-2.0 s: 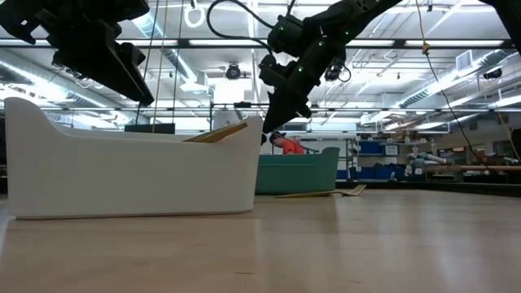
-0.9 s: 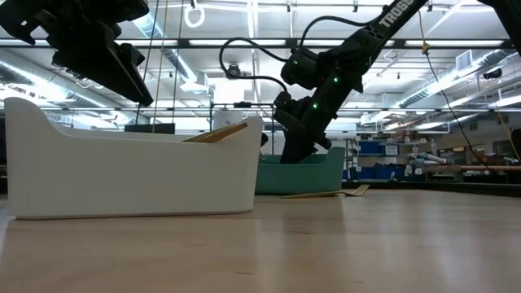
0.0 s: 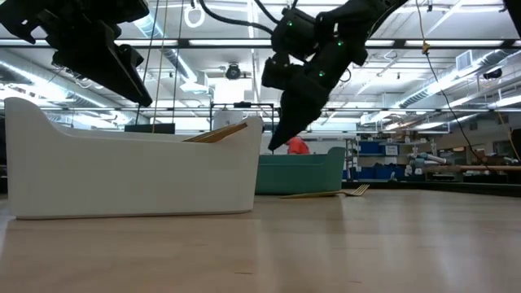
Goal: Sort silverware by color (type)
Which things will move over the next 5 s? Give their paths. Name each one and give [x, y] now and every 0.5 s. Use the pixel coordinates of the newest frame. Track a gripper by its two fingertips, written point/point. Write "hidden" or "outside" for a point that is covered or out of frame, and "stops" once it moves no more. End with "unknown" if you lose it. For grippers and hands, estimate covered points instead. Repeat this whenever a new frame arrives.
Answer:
gold fork: [326, 193] [326, 193] [326, 193] [326, 193] [327, 193] [329, 193] [330, 194] [332, 193] [329, 188] [314, 170] [289, 134]
robot's left gripper: [149, 104]/[140, 99] [150, 104]/[140, 99] [150, 103]/[140, 99] [150, 103]/[140, 99] [150, 103]/[141, 99] [153, 100]/[144, 95] [151, 100]/[141, 95] [150, 101]/[139, 95] [156, 83]/[146, 77] [149, 93]/[138, 92] [119, 97]/[107, 97]
robot's right gripper: [269, 146]/[269, 147] [313, 167]/[309, 166] [338, 181]/[334, 176] [330, 179]/[327, 174] [332, 185]/[327, 180] [320, 184]/[313, 179] [341, 194]/[332, 189] [347, 200]/[344, 200] [346, 196]/[345, 196] [327, 178]/[327, 178] [297, 136]/[297, 137]

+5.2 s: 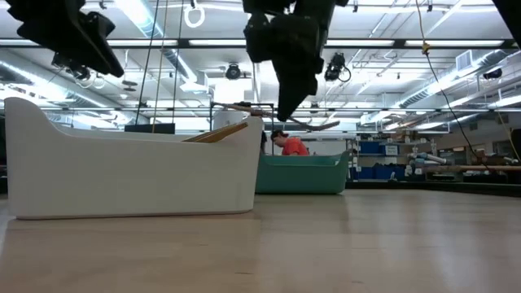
gold fork: [279, 117] [250, 82] [220, 46] [197, 17] [198, 10] [200, 4] [199, 6] [198, 7] [197, 7] [187, 17] [171, 37]
robot's left gripper: [121, 75]/[110, 73] [130, 52]/[121, 46] [151, 27]/[143, 17] outside outside outside outside outside outside outside outside
robot's right gripper: [284, 120]/[284, 121] [246, 94]/[246, 95] [193, 27]/[193, 28] outside outside outside outside outside outside outside [205, 12]/[201, 21]

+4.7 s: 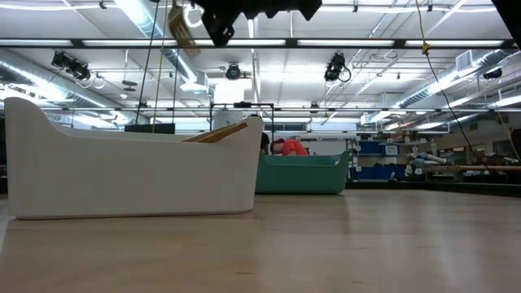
gold fork: [180, 23] [166, 46] [151, 69] [143, 93] [158, 116] [173, 140] [176, 145] stops
robot's left gripper: outside outside [178, 64]/[177, 62] [160, 103]/[159, 102] [153, 120]/[152, 118] [169, 110]/[163, 103] [171, 47]/[157, 35] [162, 18]/[146, 5] [159, 21]/[146, 9] [152, 29]/[141, 18] [148, 31]/[140, 20]
robot's right gripper: outside [218, 37]/[216, 46] [274, 105]/[275, 108] [310, 117]/[311, 118] [325, 107]/[325, 106] [339, 102]/[339, 101] [337, 88]/[337, 87] [349, 77]/[349, 77] [370, 74]/[370, 76] [381, 59]/[381, 61] [392, 49]/[391, 52]

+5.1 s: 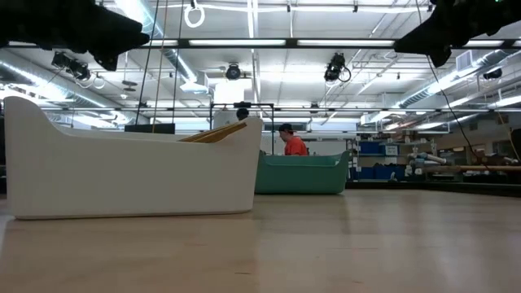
robot's left gripper: [148, 36]/[141, 25] [143, 55]/[137, 45] [137, 61]/[131, 52] [132, 64]/[124, 55] [123, 74]/[111, 63] [121, 65]/[104, 49] [152, 76]/[129, 62] [183, 129]/[162, 123] [194, 145]/[164, 143] [190, 164]/[157, 168] [190, 173]/[181, 174]
robot's right gripper: [393, 47]/[393, 50] [404, 41]/[402, 45] [405, 51]/[404, 54] [400, 68]/[399, 71] [399, 70]/[398, 73] [397, 71]/[396, 74] [397, 74]/[396, 78] [397, 77]/[396, 81] stops

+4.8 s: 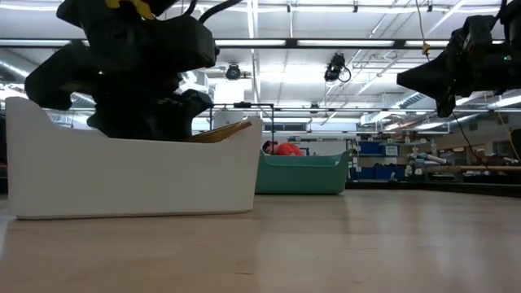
gold fork: [177, 145] [176, 127] [170, 132] [166, 137] [163, 141] stops
white plastic bin: [133, 167] [136, 167] [117, 167] [111, 167] stops
gold utensil: [181, 147] [181, 134] [176, 138] [172, 143] stops
gold utensil: [184, 151] [183, 142] [178, 145] [174, 148] stops
robot's left gripper: [192, 174]/[171, 178] [189, 162]/[186, 162] [180, 162]/[177, 162] [184, 163]/[180, 161] [182, 129]/[167, 124] [167, 100]/[150, 90] [152, 81]/[134, 69] [129, 56]/[111, 44] [98, 53]/[70, 39] [79, 45]/[44, 26] [79, 46]/[45, 24]

